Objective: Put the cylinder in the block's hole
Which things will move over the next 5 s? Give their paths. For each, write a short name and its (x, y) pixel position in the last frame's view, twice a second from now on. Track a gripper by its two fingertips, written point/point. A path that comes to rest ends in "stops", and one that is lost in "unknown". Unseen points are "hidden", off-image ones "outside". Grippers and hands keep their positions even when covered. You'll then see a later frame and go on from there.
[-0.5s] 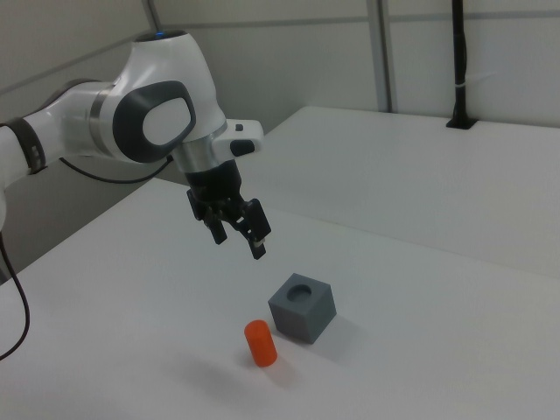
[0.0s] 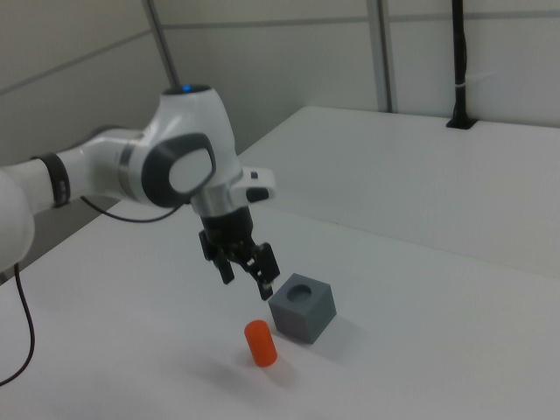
orange cylinder: (261, 343) (261, 343) (261, 343) (264, 326) (267, 305) (271, 284) (293, 283) stops
gripper: (267, 296)/(232, 282) (284, 331)/(247, 318) (273, 333)/(236, 323) (266, 337)/(245, 331) (269, 326)/(249, 320) (277, 278)/(256, 271) (299, 278)/(279, 271) (306, 275)/(287, 268) (299, 275)/(280, 268) (303, 276)/(275, 266) (287, 250)/(251, 237)

